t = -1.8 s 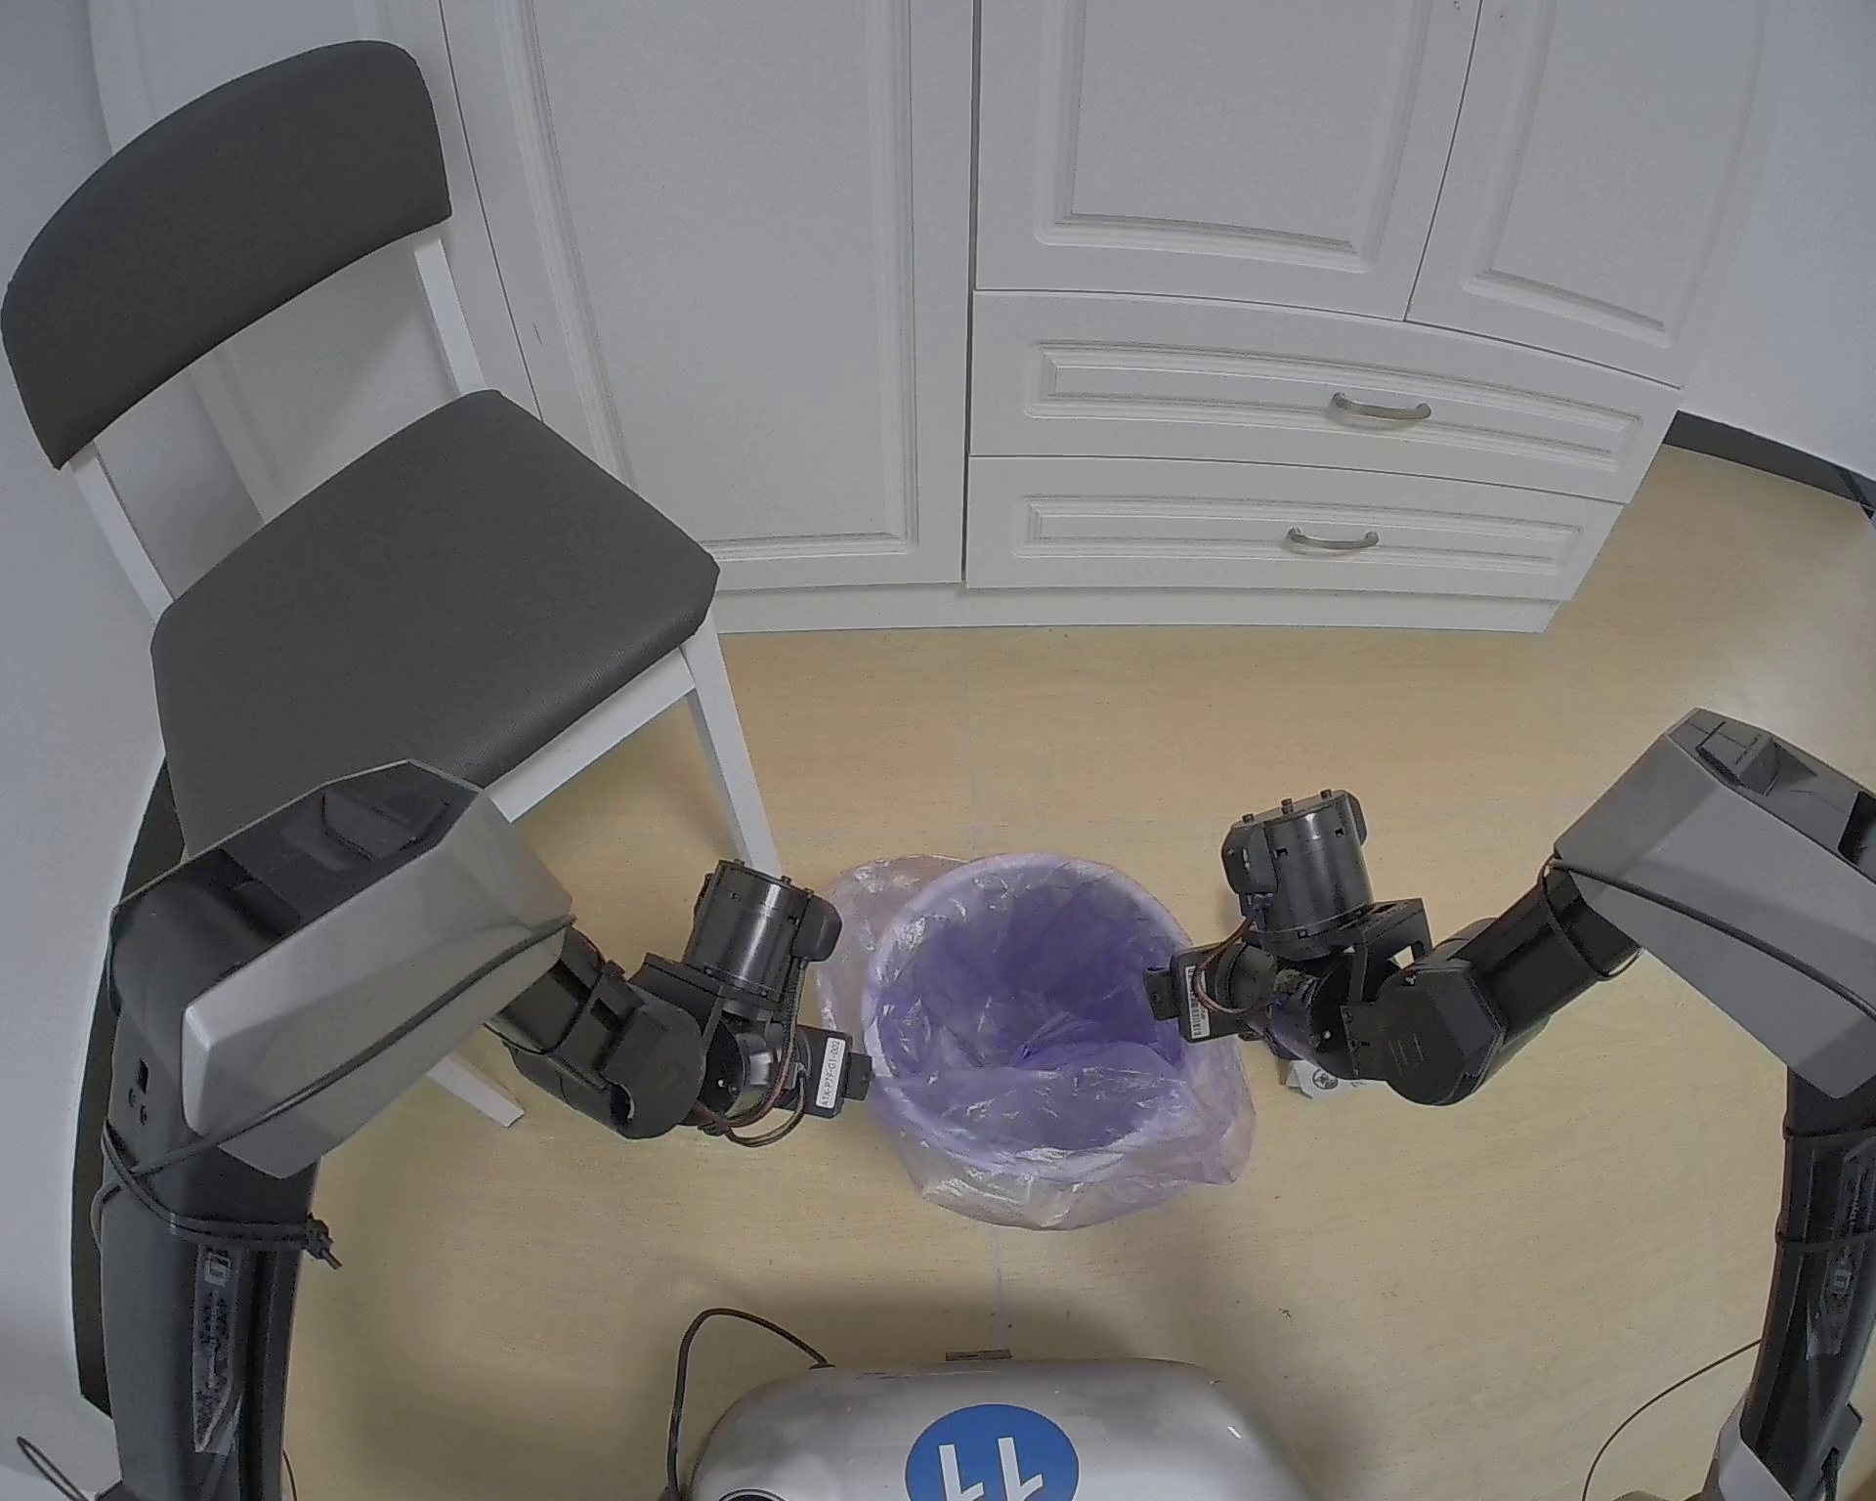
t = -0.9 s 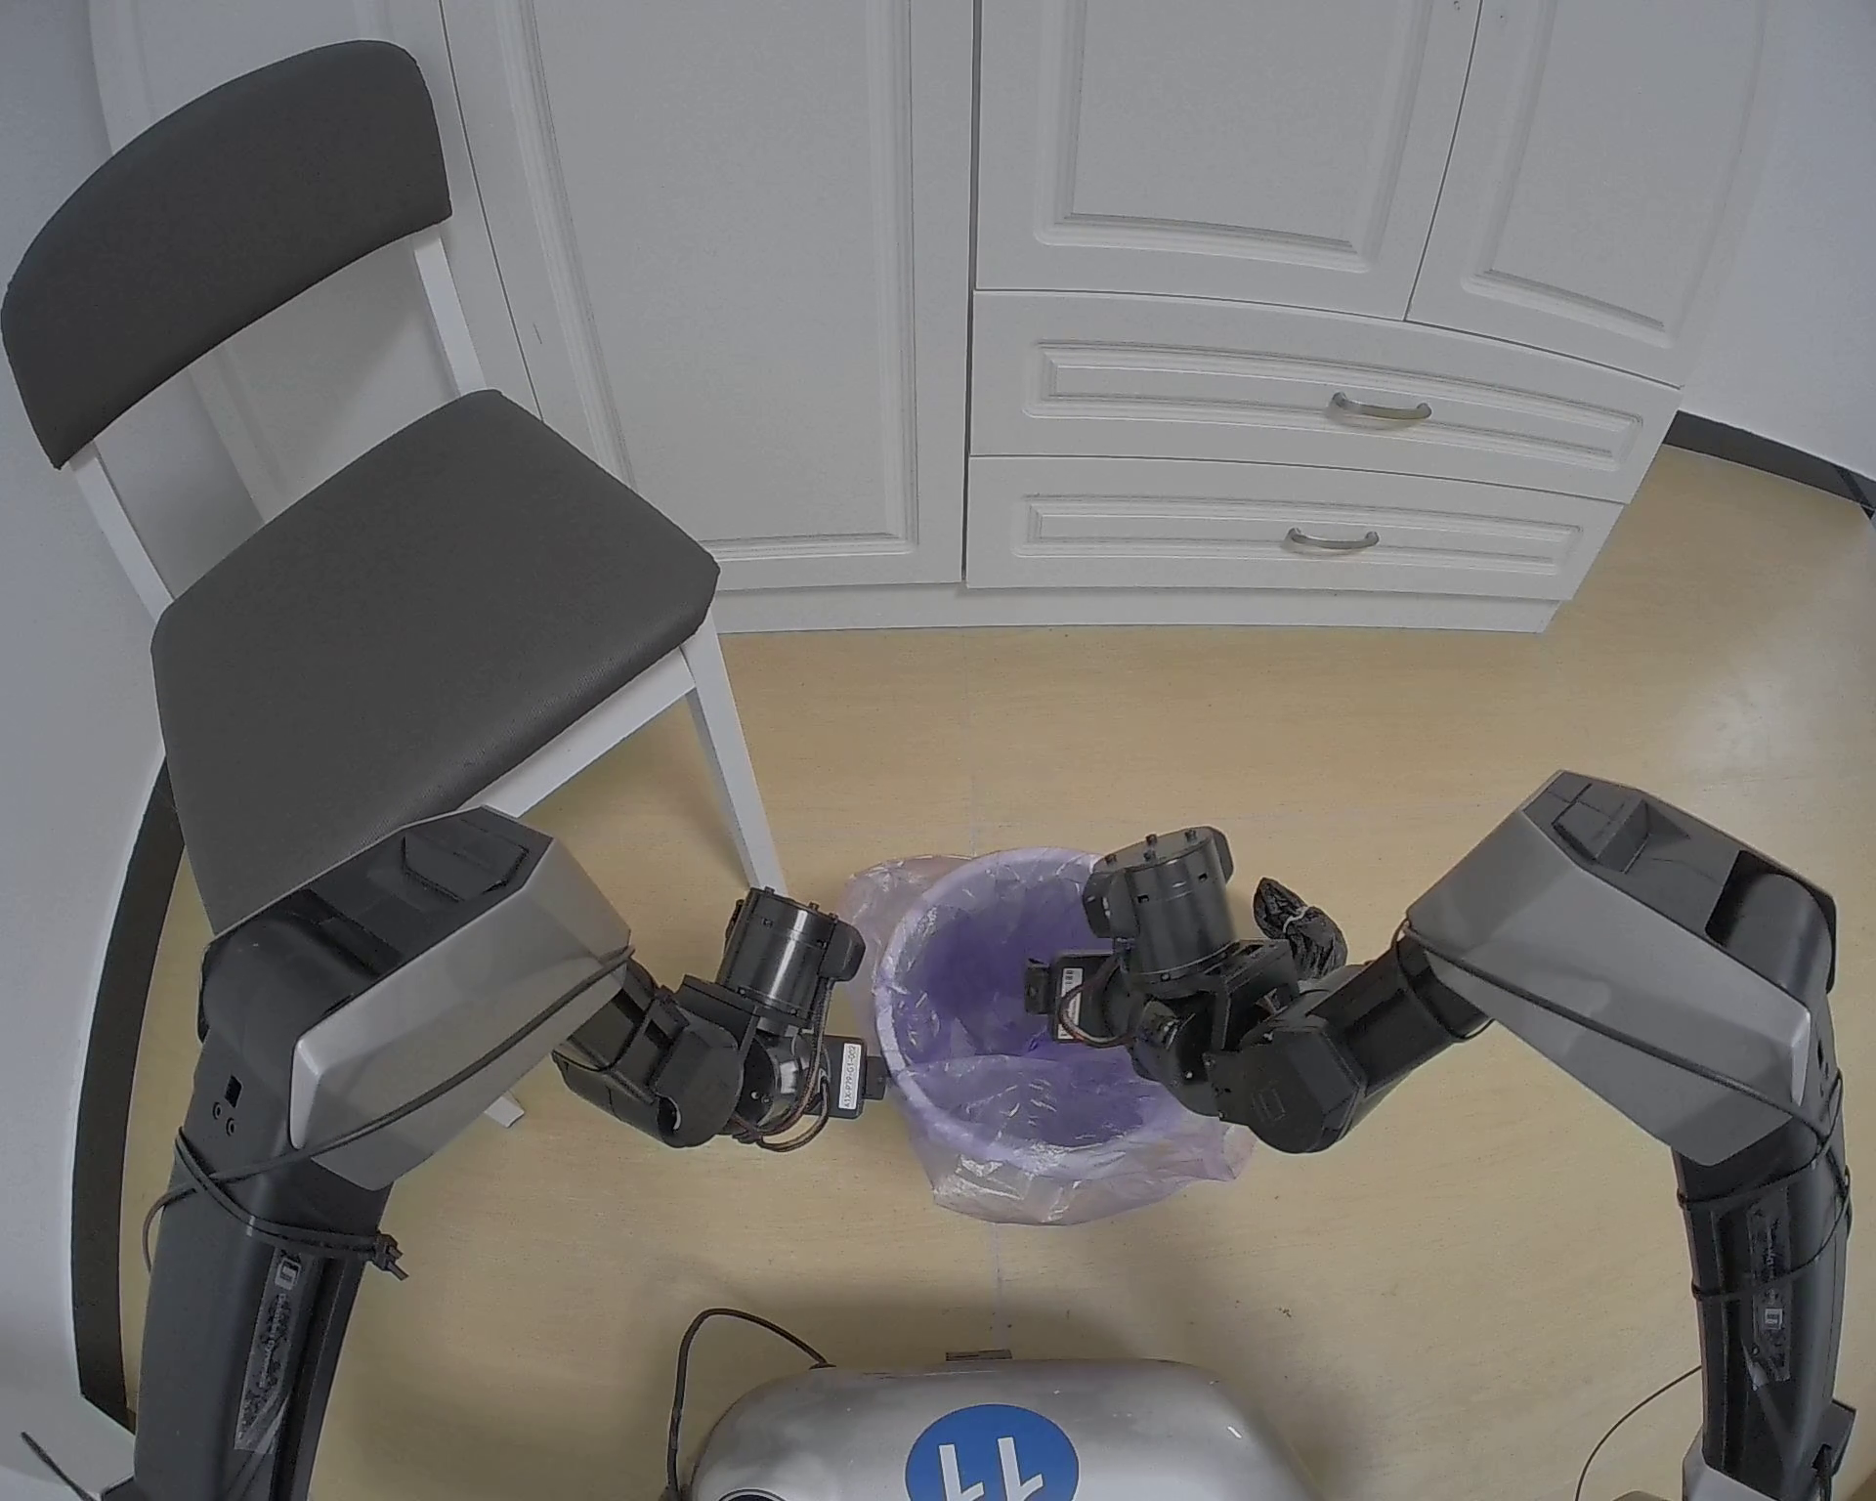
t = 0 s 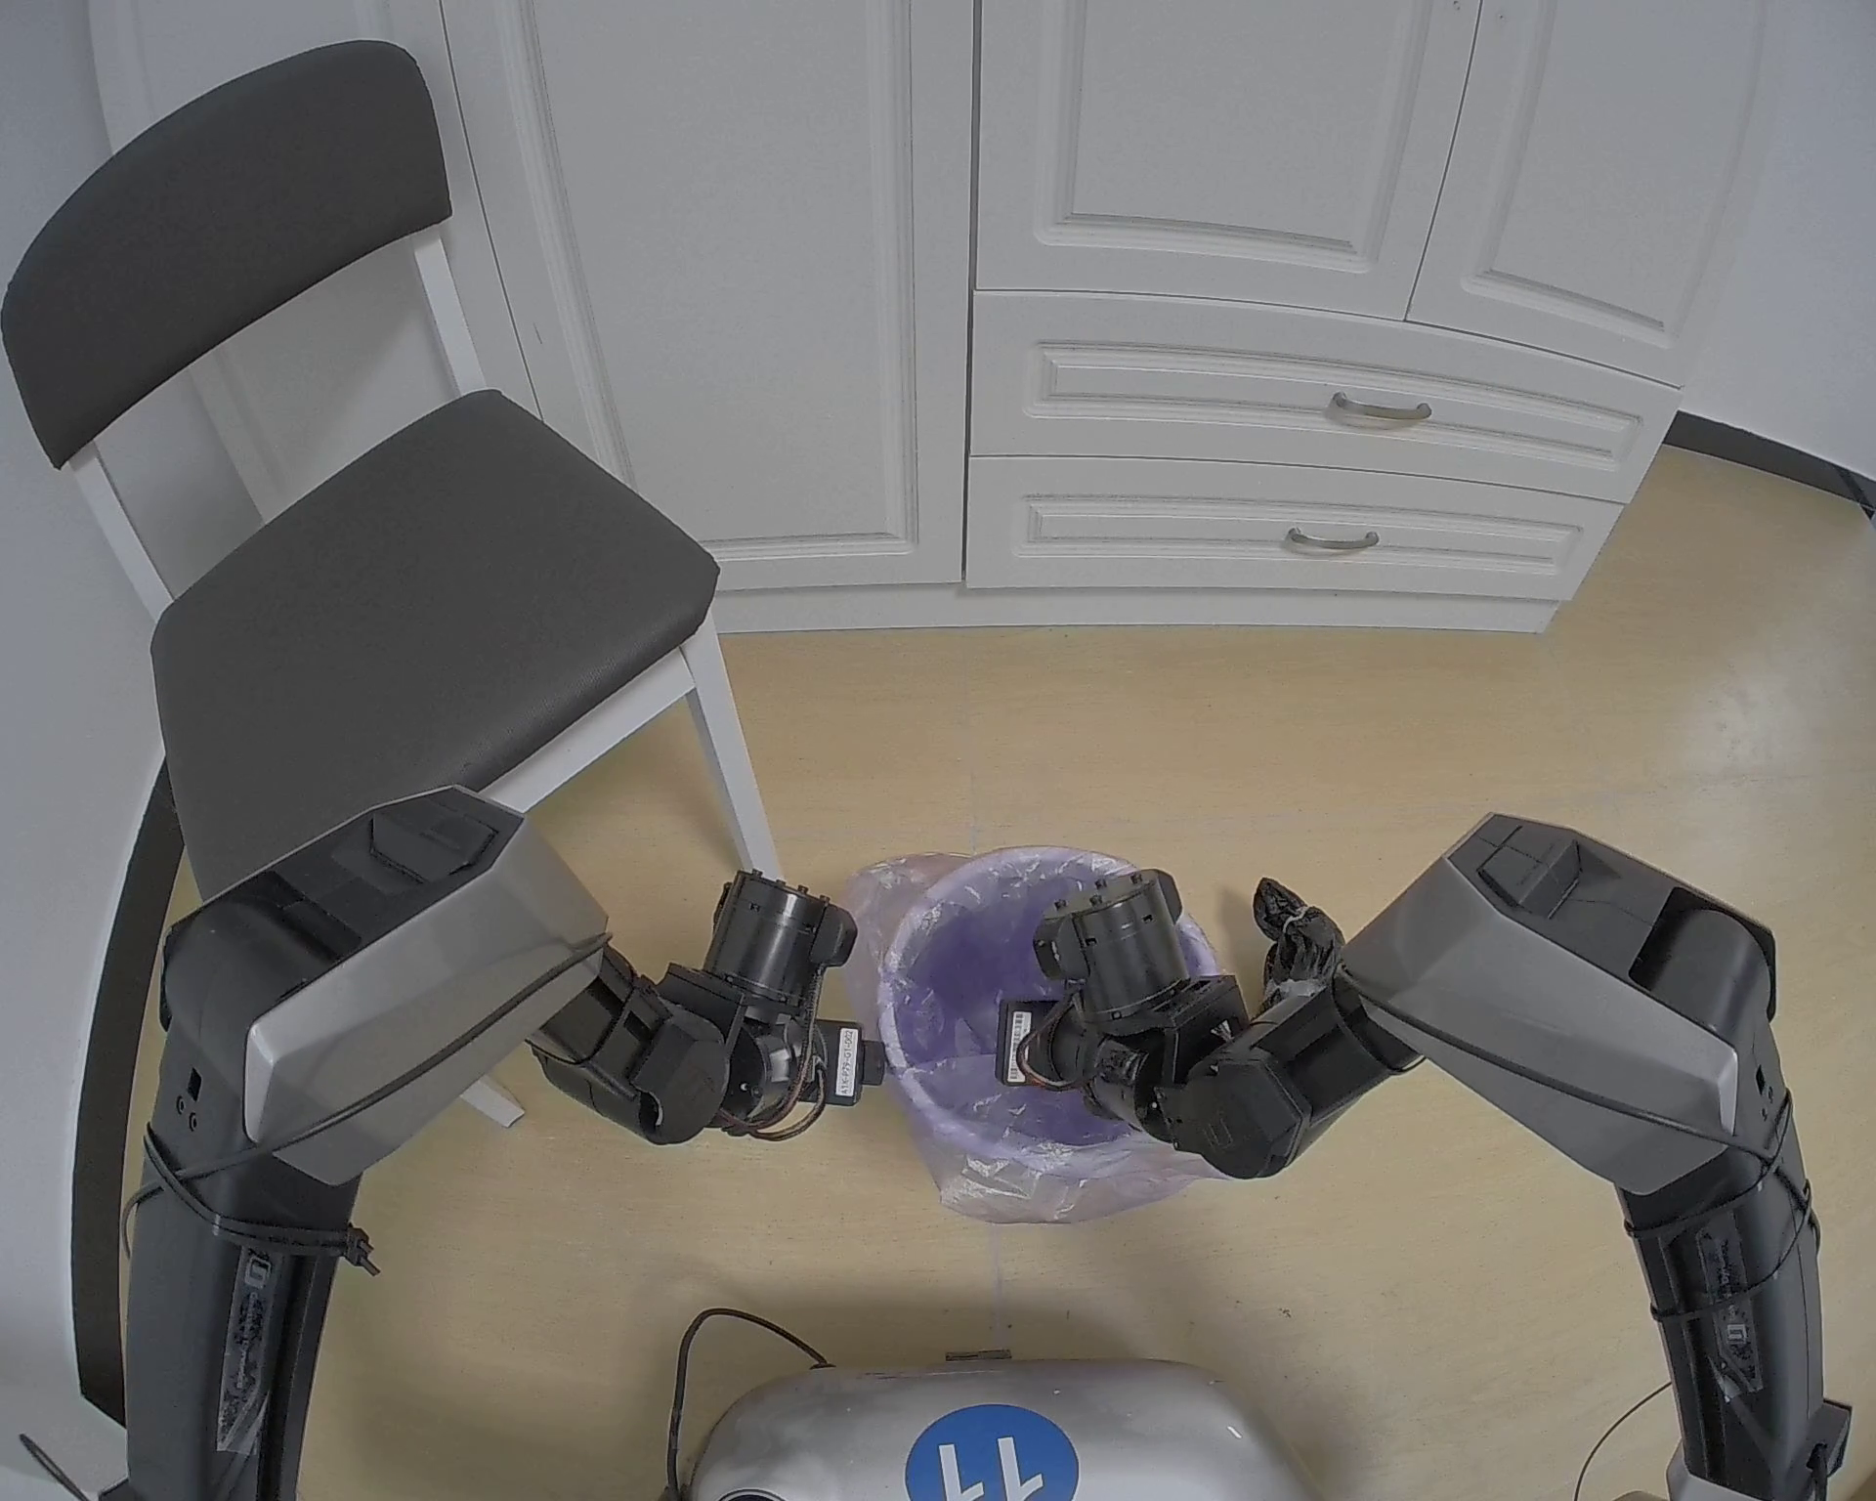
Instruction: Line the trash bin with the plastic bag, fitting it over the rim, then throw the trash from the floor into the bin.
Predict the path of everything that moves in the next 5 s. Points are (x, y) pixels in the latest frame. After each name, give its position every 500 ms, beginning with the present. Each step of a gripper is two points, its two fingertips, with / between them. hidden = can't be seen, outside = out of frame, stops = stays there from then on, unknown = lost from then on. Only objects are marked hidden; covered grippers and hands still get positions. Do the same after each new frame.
robot's left gripper: (738, 1047)/(870, 1061) (739, 1046)/(871, 1060) (739, 1042)/(871, 1056) (741, 1045)/(874, 1059) (740, 1047)/(872, 1061) (740, 1046)/(873, 1059) (765, 1053)/(897, 1067) (787, 1067)/(918, 1079) (780, 1081)/(911, 1096) (779, 1078)/(912, 1092) (769, 1069)/(902, 1082)
robot's right gripper: (1040, 1016)/(1047, 1016) (1065, 1089)/(1073, 1089) (1104, 1129)/(1111, 1127) (1073, 1038)/(1080, 1037) (1150, 1129)/(1157, 1126) (1169, 1184)/(1175, 1180) (1209, 1113)/(1215, 1111) (1220, 1068)/(1226, 1067) (1236, 1141)/(1326, 1077) (1219, 1101)/(1308, 1026) (1231, 1084)/(1299, 995)

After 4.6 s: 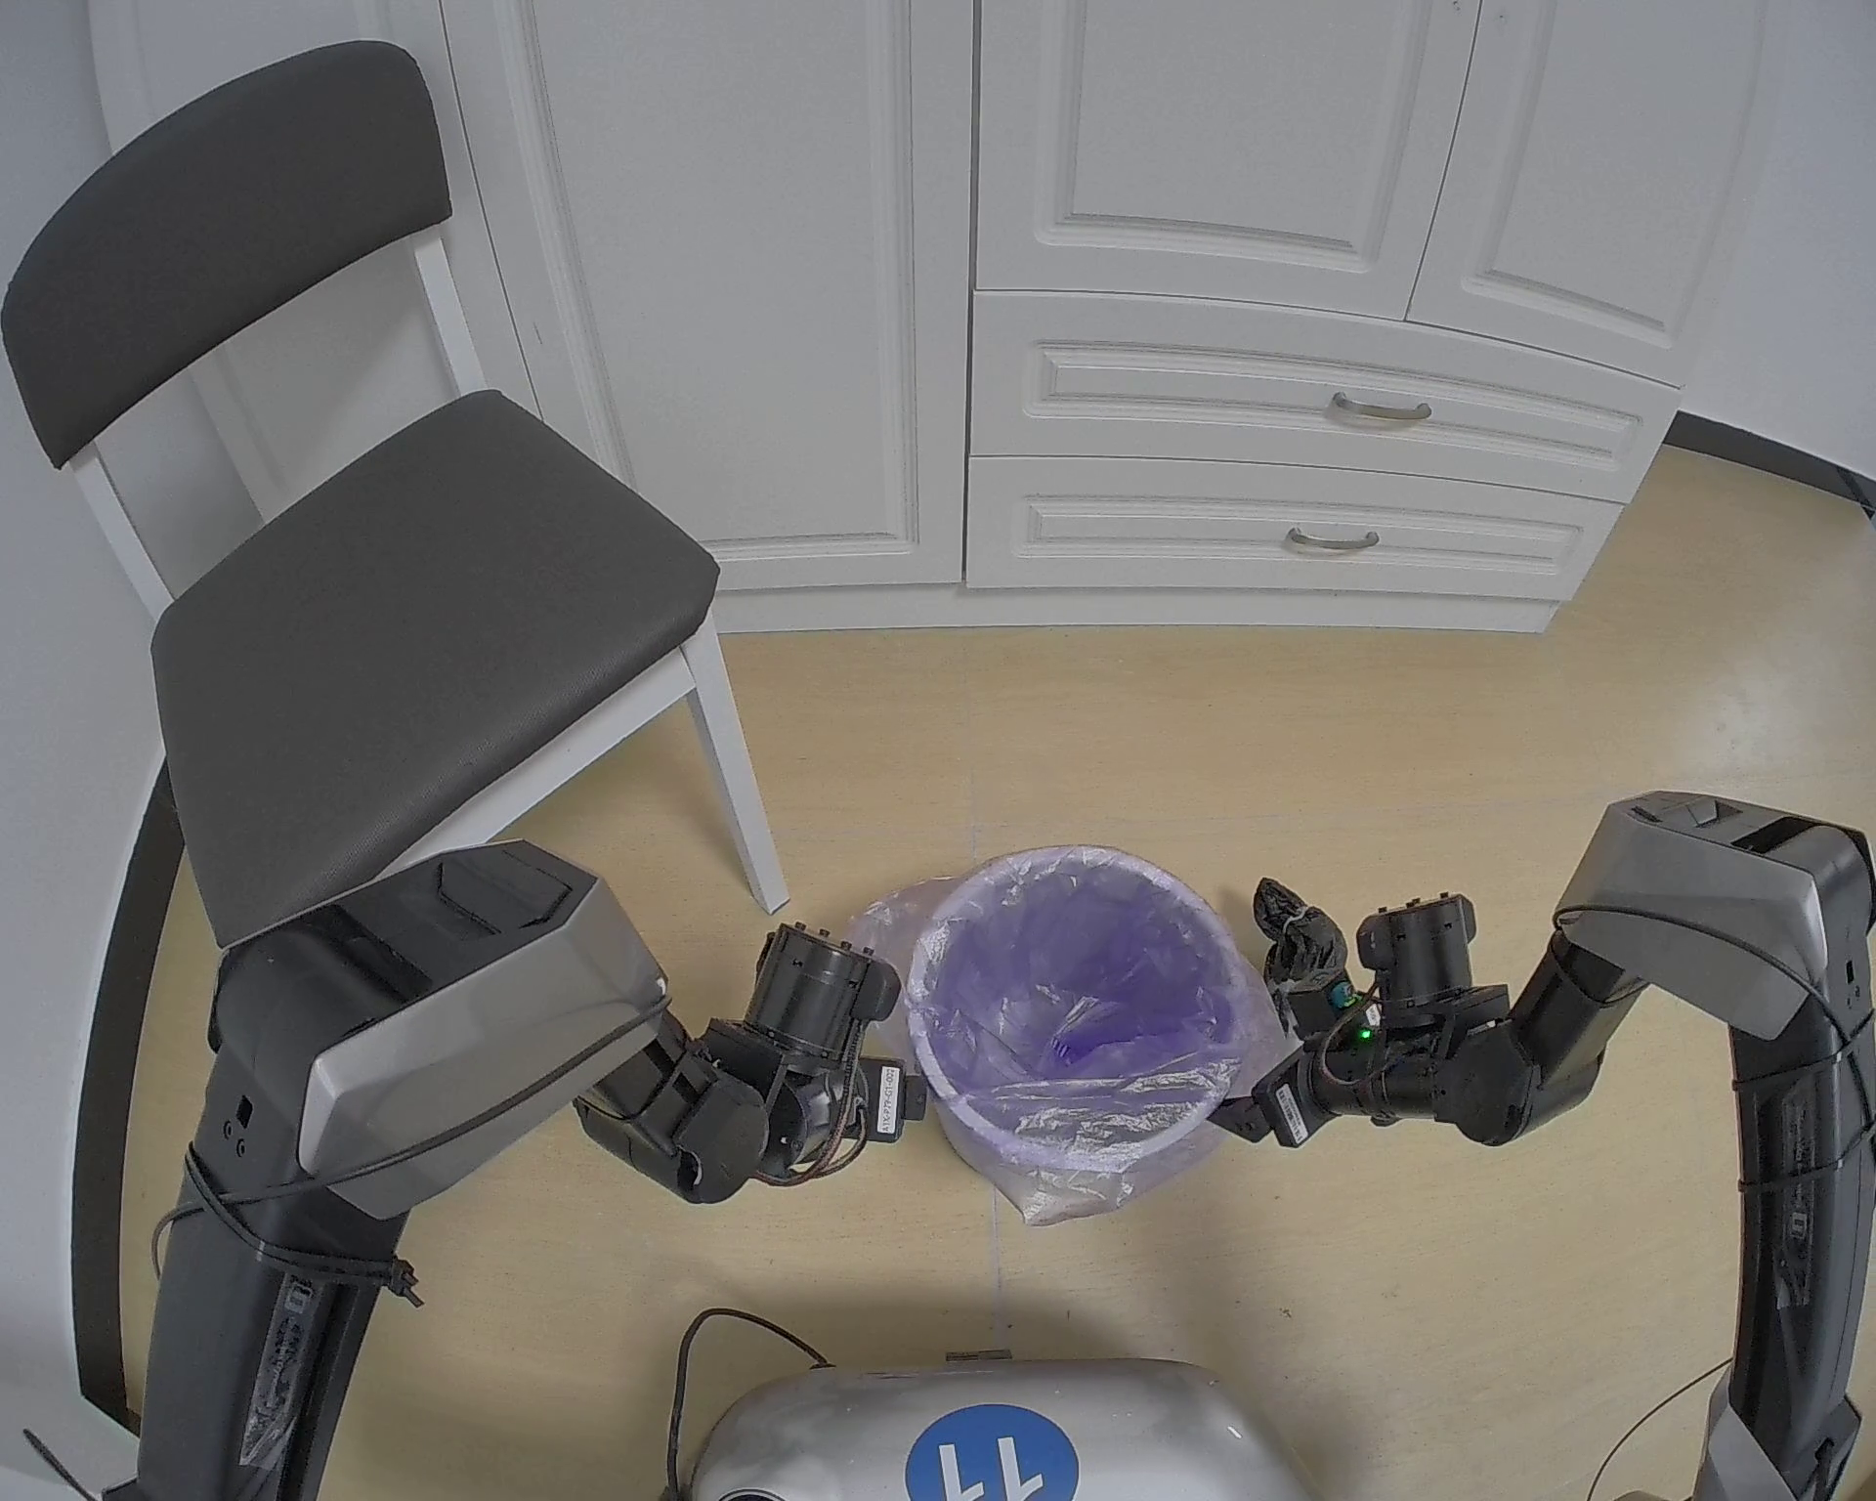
robot's left gripper: (779, 1076)/(911, 1090) (767, 1068)/(899, 1080) (763, 1058)/(896, 1069) (755, 1066)/(887, 1081) (749, 1092)/(879, 1112) (734, 1096)/(868, 1117) (707, 1085)/(845, 1114) (665, 1055)/(808, 1083) (640, 1002)/(788, 1038) (731, 899)/(886, 953) (829, 874)/(997, 911)
robot's right gripper: (1209, 1106)/(1298, 1033) (1240, 1074)/(1304, 983) (1256, 1027)/(1259, 1022) (1243, 1020)/(1246, 1016) (1231, 1082)/(1264, 1018) (1296, 1110)/(1342, 1024) (1388, 1059)/(1457, 977) (1412, 987)/(1513, 933) (1406, 981)/(1514, 929) (1425, 952)/(1535, 897) (1435, 940)/(1545, 883)

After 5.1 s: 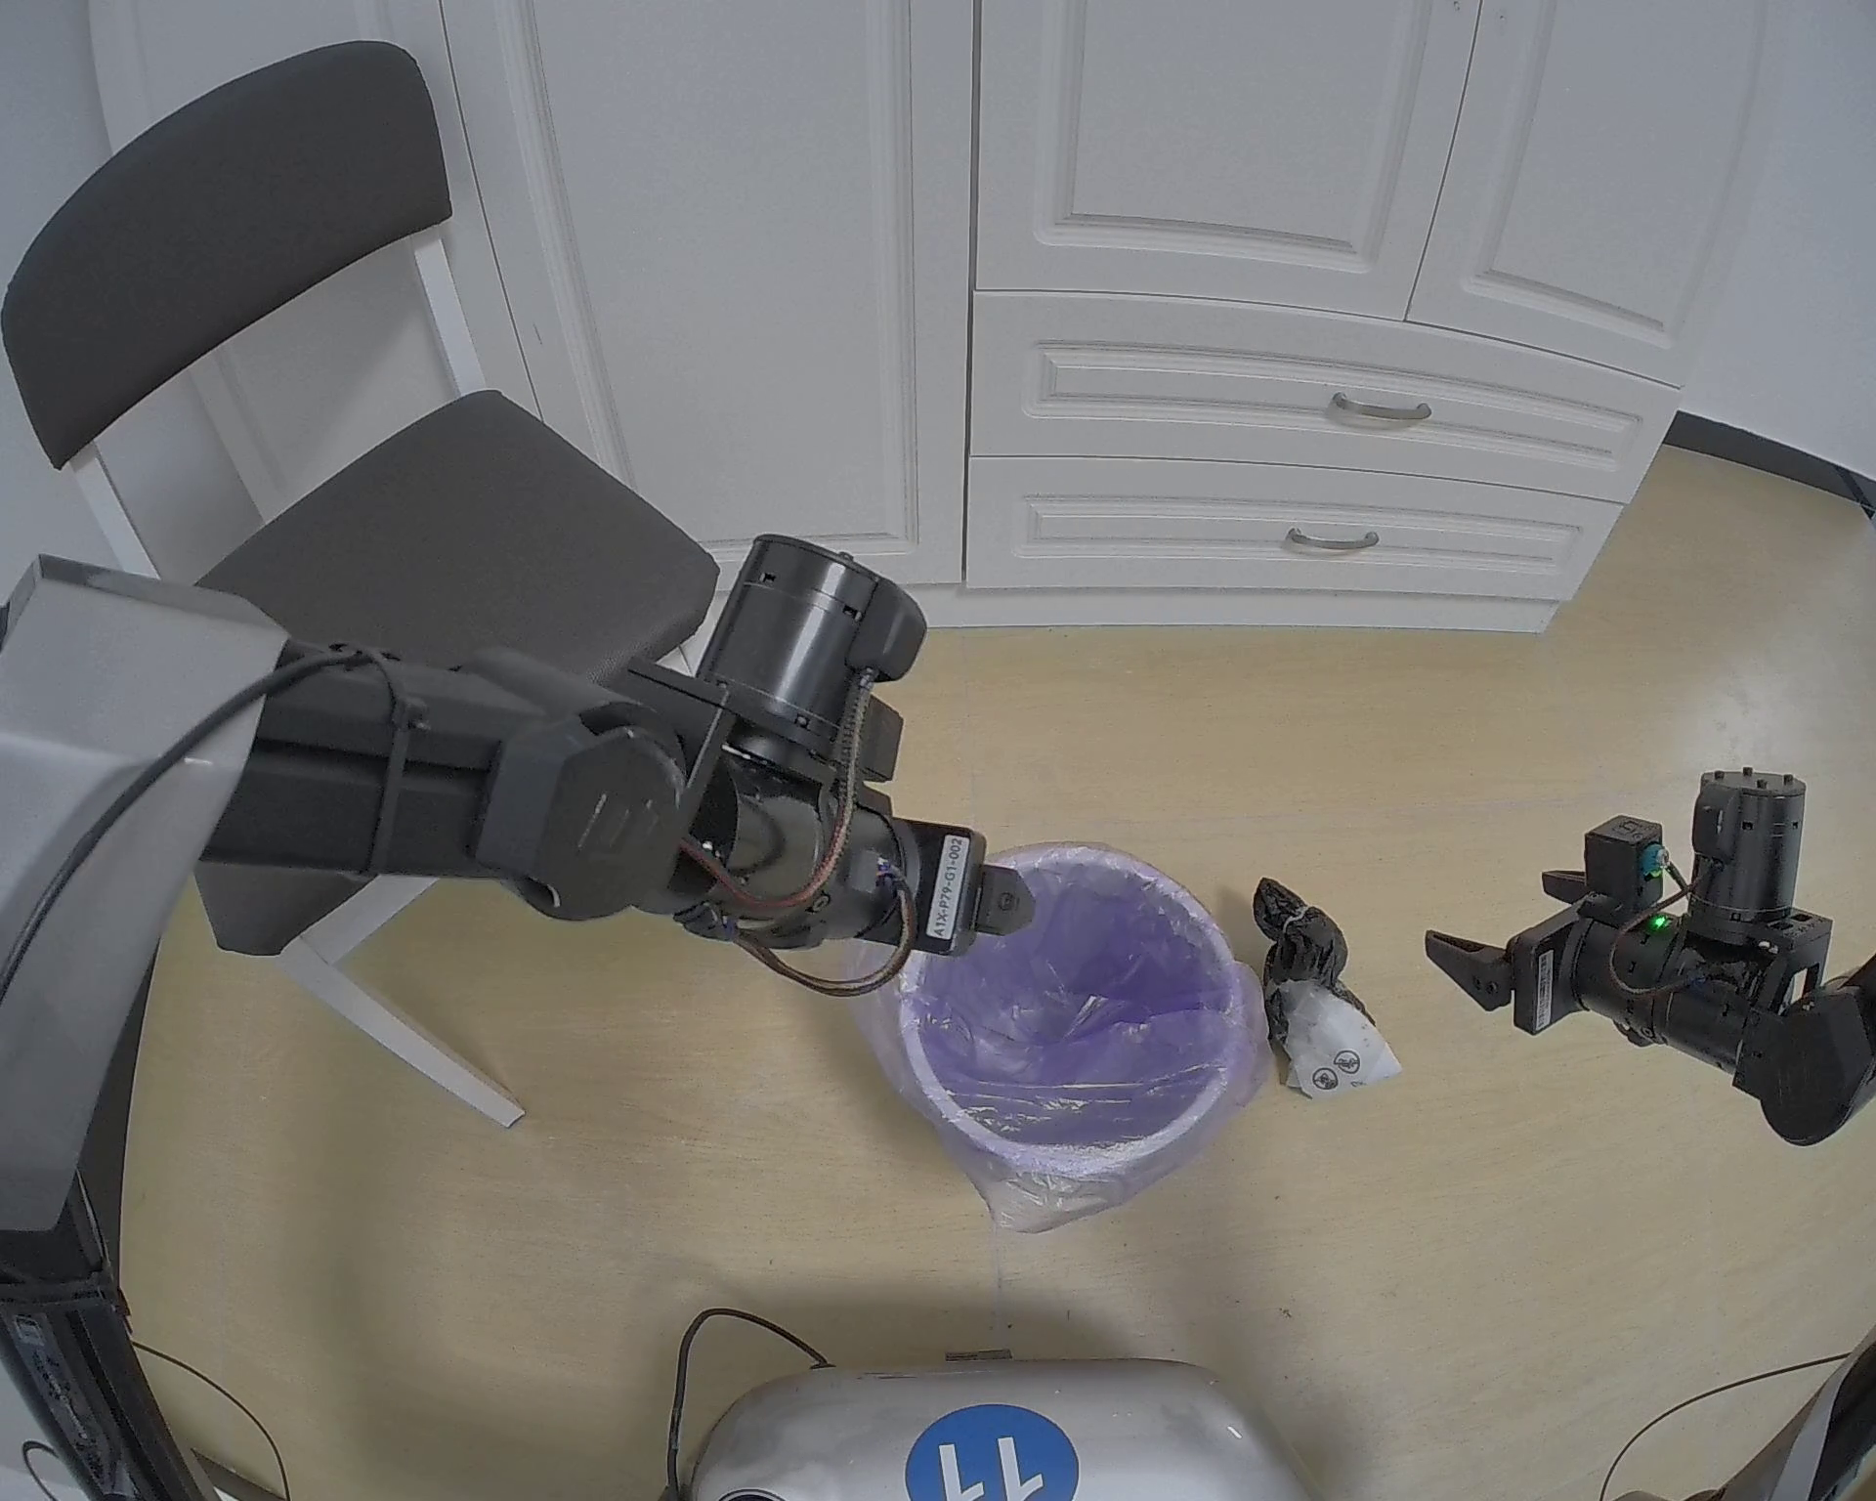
robot's left gripper: (850, 889)/(1020, 918) (895, 950)/(1059, 975) (958, 990)/(1103, 1021) (1013, 1039)/(1132, 1092) (1069, 1073)/(1101, 1088) (1066, 1107)/(1073, 1110) (1120, 1200)/(1126, 1204) (1100, 1194)/(1107, 1197) (1068, 1113)/(1075, 1116) (1018, 1140)/(1059, 1161) (953, 1143)/(1073, 1207)
robot's right gripper: (1434, 940)/(1545, 883) (1427, 951)/(1538, 892) (1426, 958)/(1536, 900) (1432, 953)/(1541, 898) (1438, 952)/(1546, 898) (1442, 956)/(1549, 900) (1443, 961)/(1549, 905) (1442, 967)/(1548, 913) (1442, 969)/(1547, 916) stops

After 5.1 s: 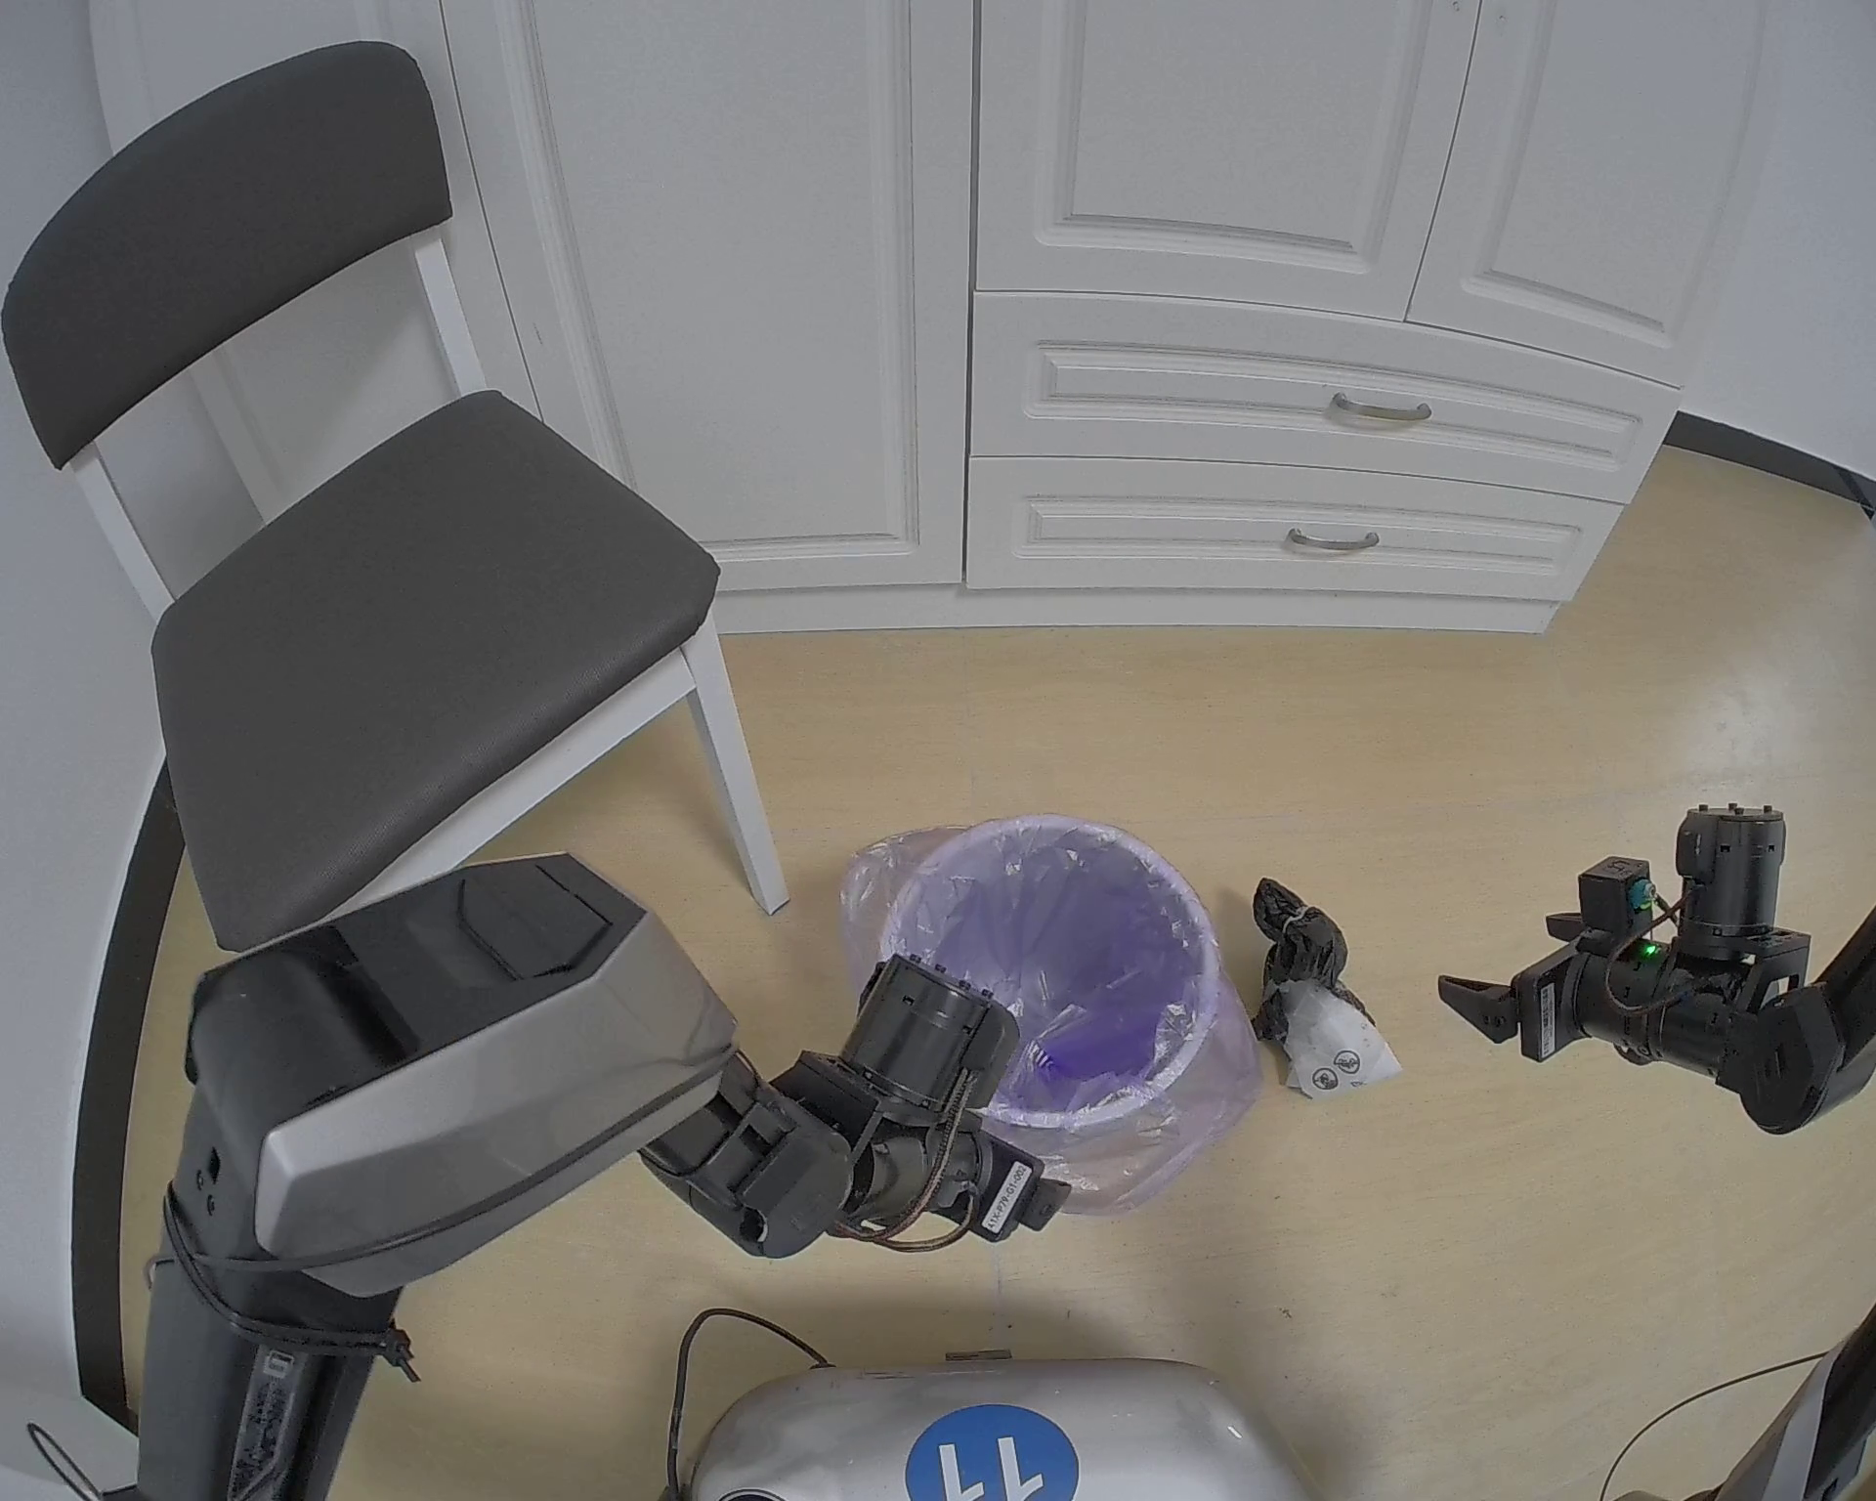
robot's left gripper: (936, 1131)/(1059, 1196) (893, 1134)/(1036, 1208) (845, 1096)/(1008, 1180) (694, 1011)/(874, 1077) (552, 1039)/(725, 1081) (520, 991)/(692, 1013) (537, 973)/(703, 1006) (504, 1020)/(669, 1062) (421, 867)/(583, 868) (425, 864)/(587, 842) (435, 897)/(599, 906)
robot's right gripper: (1447, 984)/(1550, 926) (1457, 980)/(1560, 918) (1471, 976)/(1573, 912) (1522, 999)/(1627, 944) (1536, 989)/(1651, 932) (1515, 1061)/(1634, 1009) (1509, 1011)/(1630, 977) (1510, 1014)/(1631, 981) (1515, 927)/(1637, 903) (1427, 823)/(1557, 839) (1446, 905)/(1568, 904)

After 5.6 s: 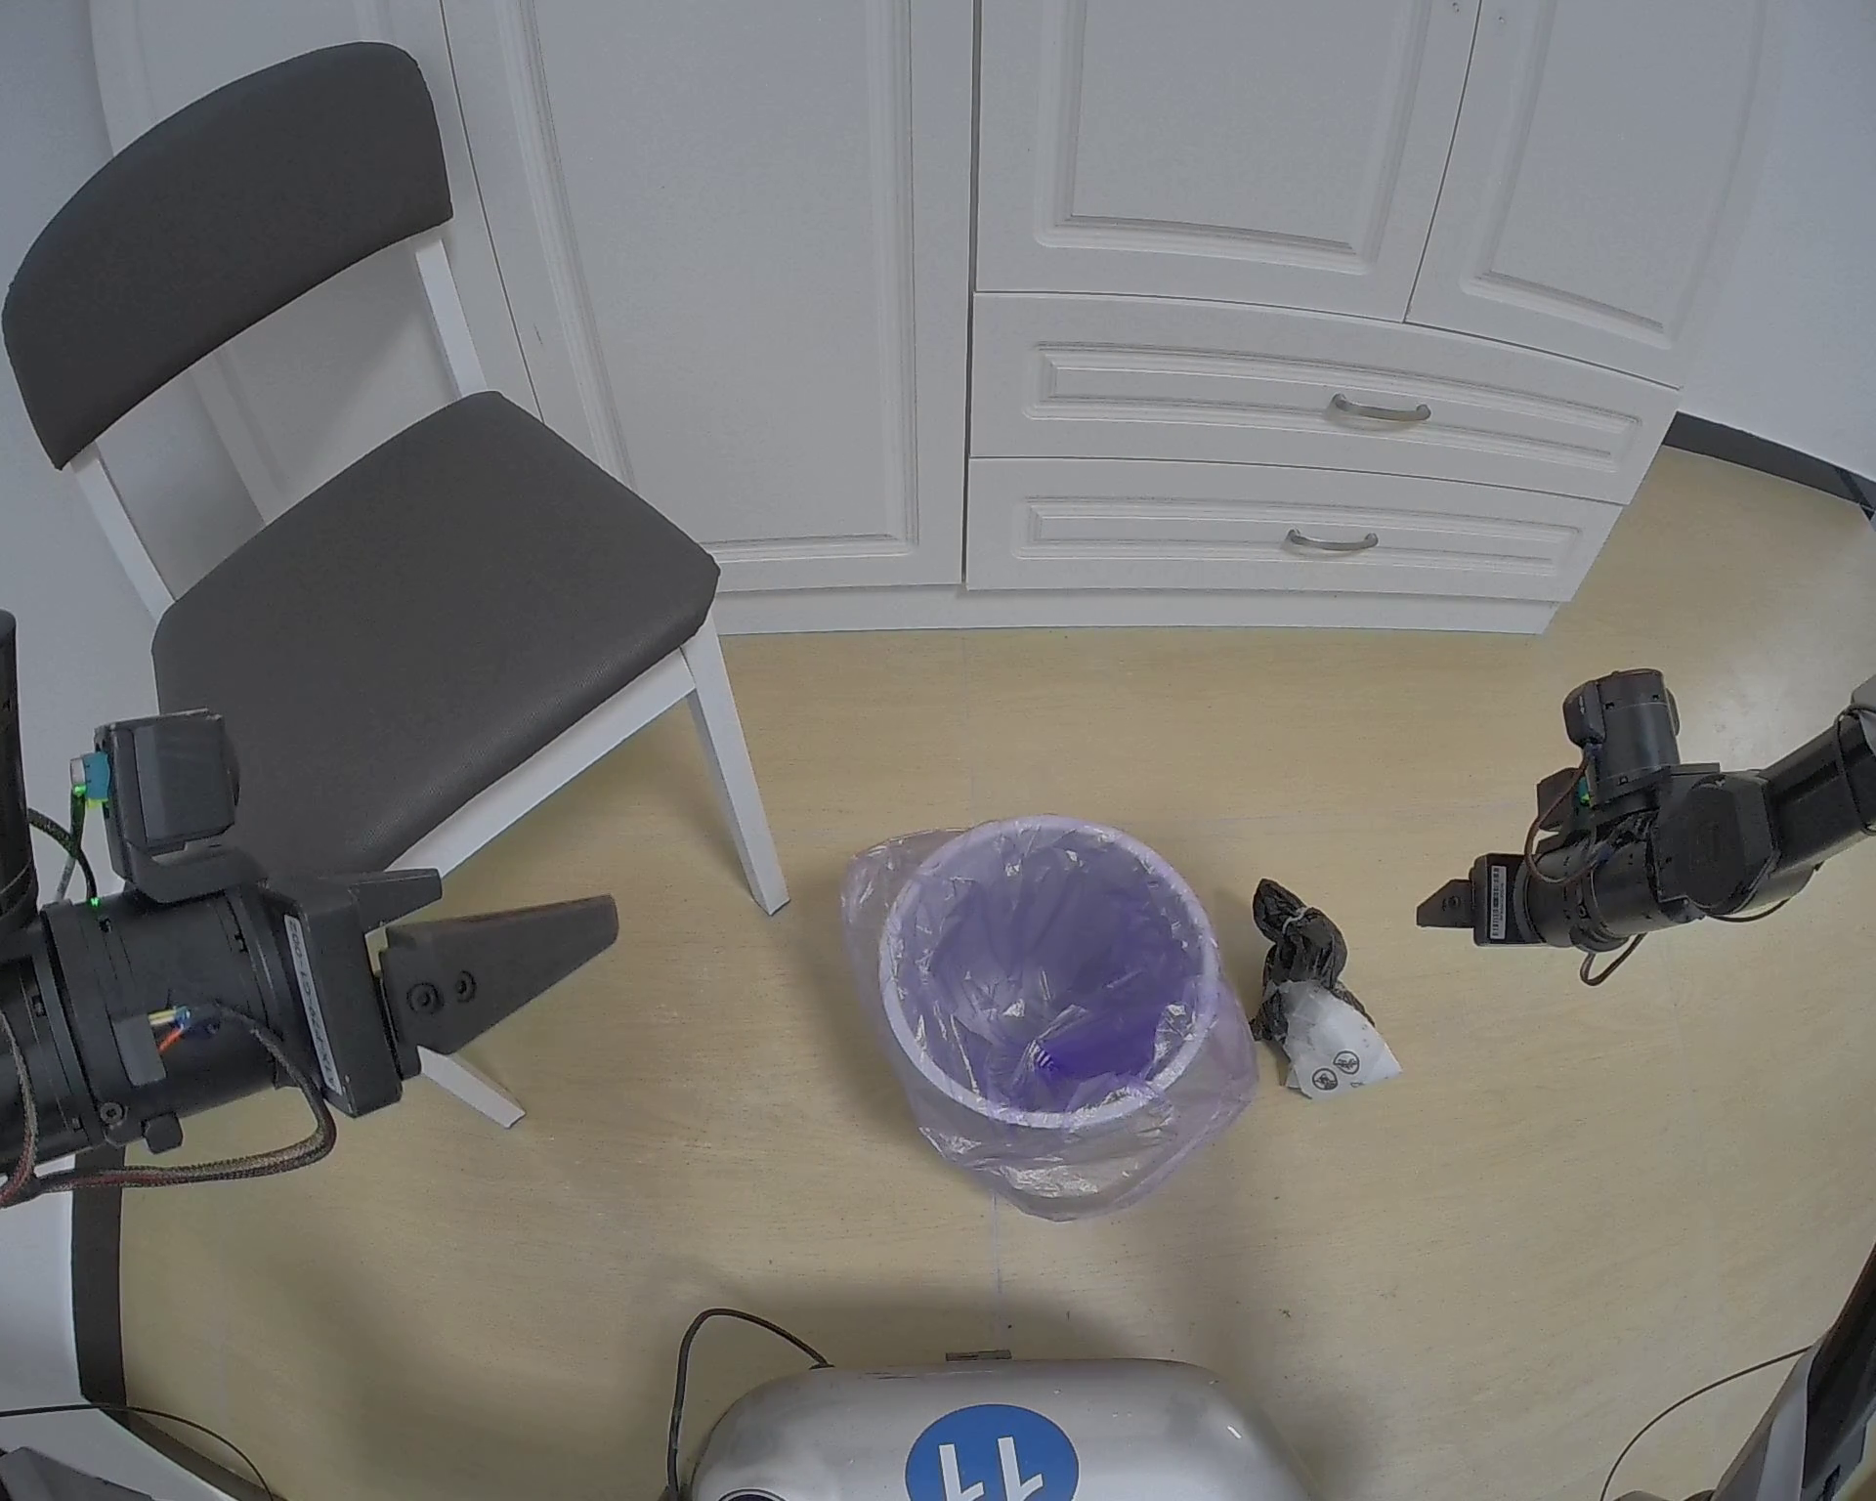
robot's left gripper: (440, 897)/(608, 927) (452, 907)/(623, 939) (457, 910)/(628, 943) (458, 917)/(629, 950) (459, 908)/(631, 939) (483, 927)/(660, 976) (497, 930)/(675, 976) (506, 934)/(683, 981) (510, 942)/(688, 992) (500, 935)/(677, 986) (452, 902)/(635, 961)
robot's right gripper: (1429, 918)/(1540, 920) (1397, 943)/(1501, 948) (1382, 977)/(1483, 981) (1357, 977)/(1454, 984) (1310, 901)/(1401, 921) (1260, 930)/(1348, 946) (1256, 962)/(1344, 977) (1271, 969)/(1332, 979) (1306, 960)/(1313, 962) (1328, 940)/(1334, 942) (1331, 967)/(1337, 969)

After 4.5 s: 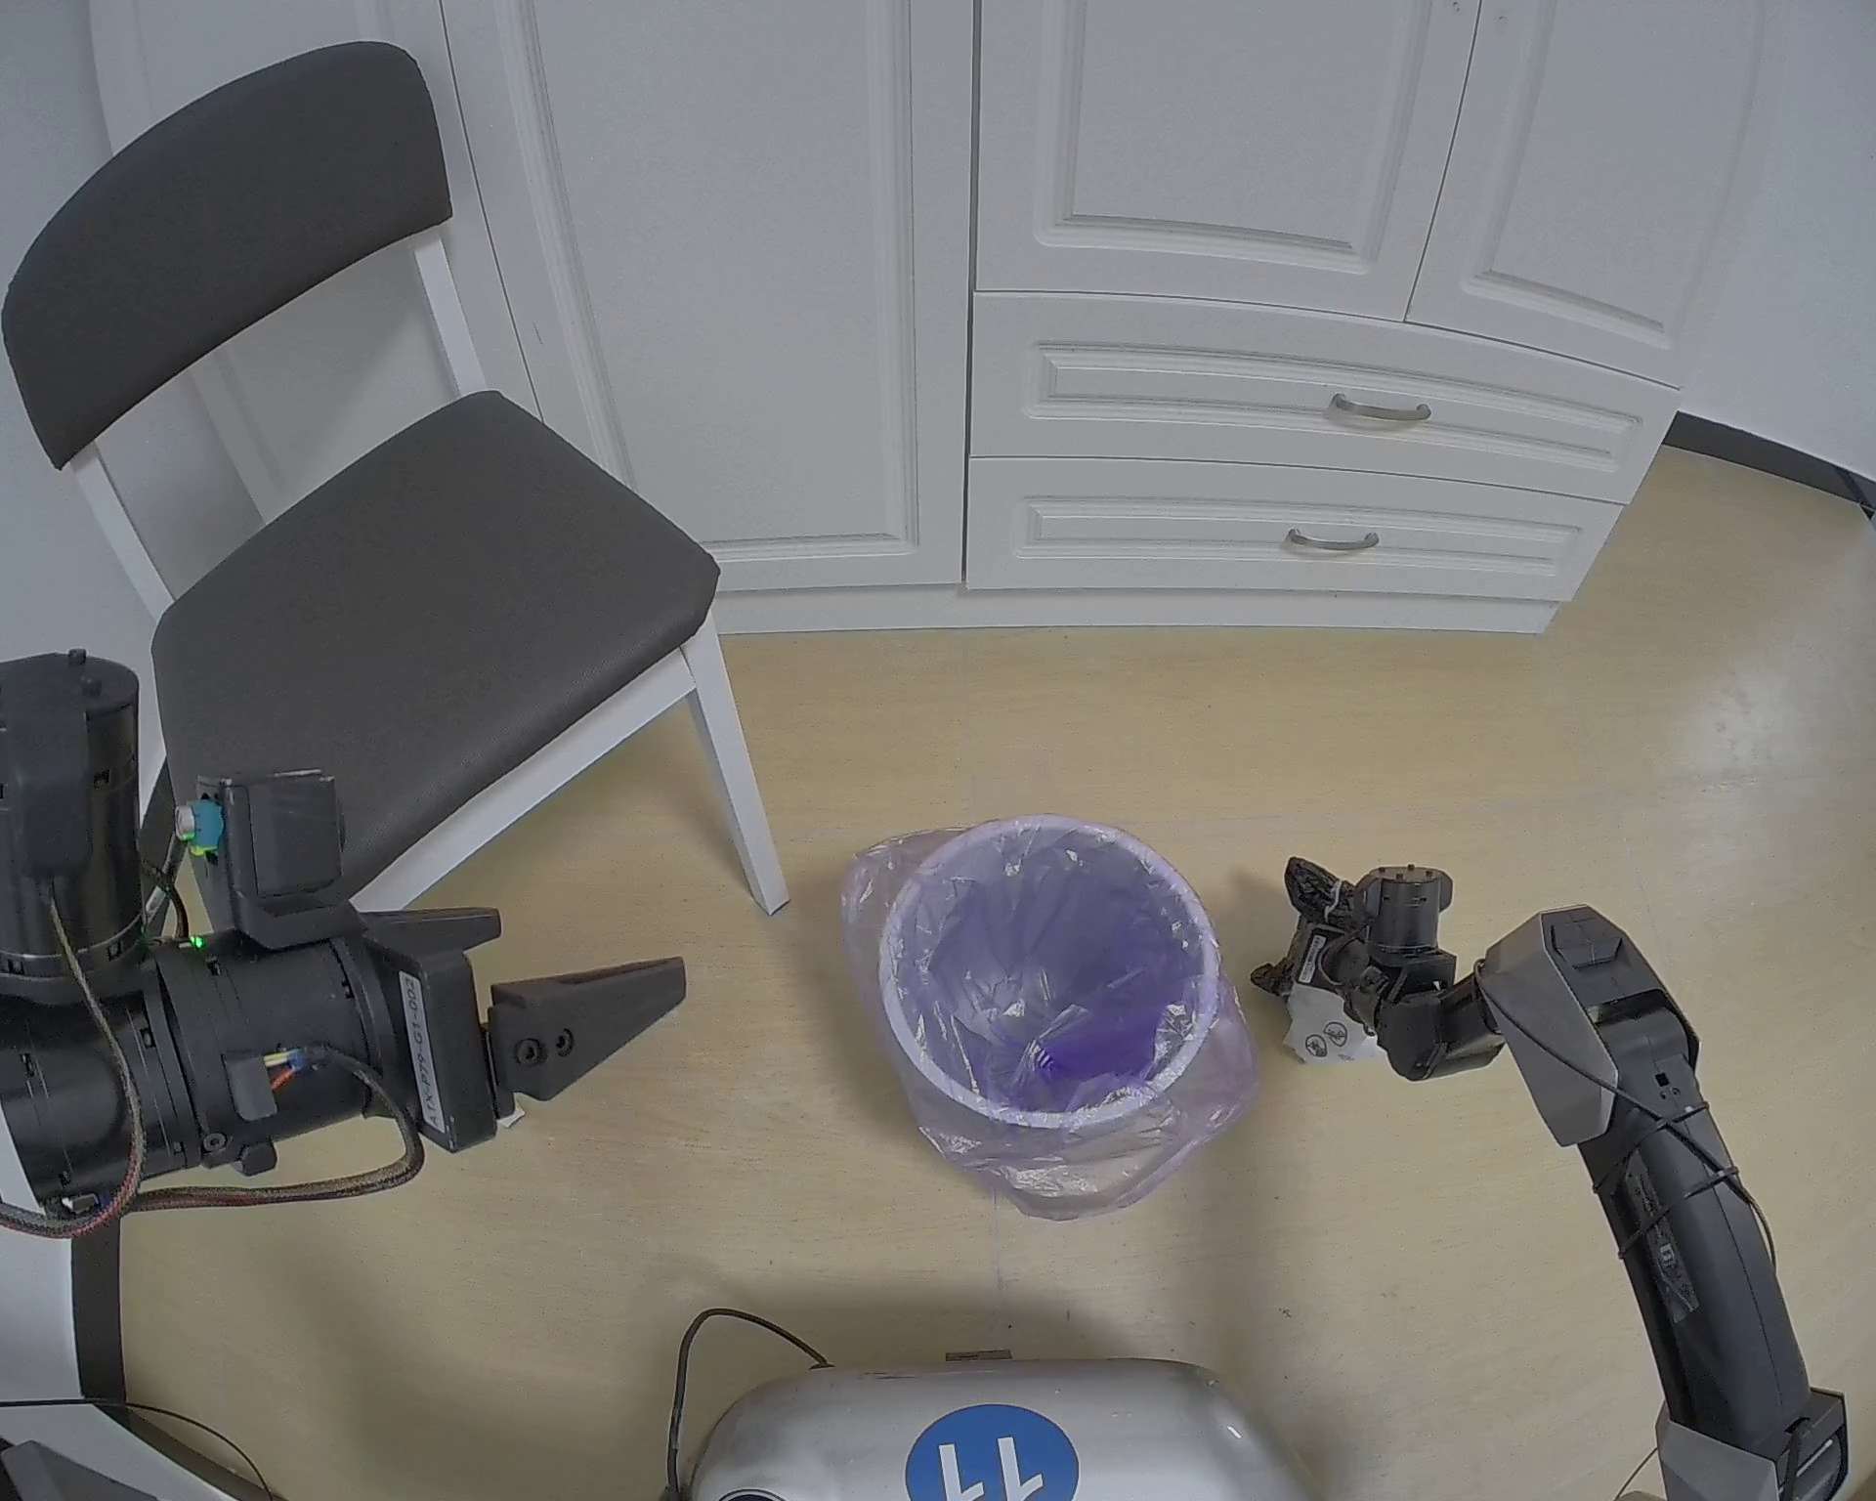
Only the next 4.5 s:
crumpled black and white plastic trash: (1325, 967) (1343, 1000) (1377, 1005) (1433, 967) (1460, 915) (1487, 864) (1463, 870) (1370, 853) (1229, 855) (1076, 862)
robot's left gripper: (500, 935)/(677, 986) (452, 902)/(635, 961) (384, 854)/(562, 922) (352, 833)/(523, 900) (346, 836)/(517, 905) (355, 849)/(529, 922) (360, 853)/(534, 928) stops
robot's right gripper: (1328, 940)/(1334, 942) (1331, 967)/(1337, 969) (1388, 1013)/(1395, 1014) (1420, 937)/(1429, 938) (1454, 864)/(1464, 863) (1474, 813)/(1483, 811) (1481, 868)/(1490, 863) (1367, 818)/(1377, 818) (1192, 813)/(1202, 816) (1076, 816)/(1085, 819)

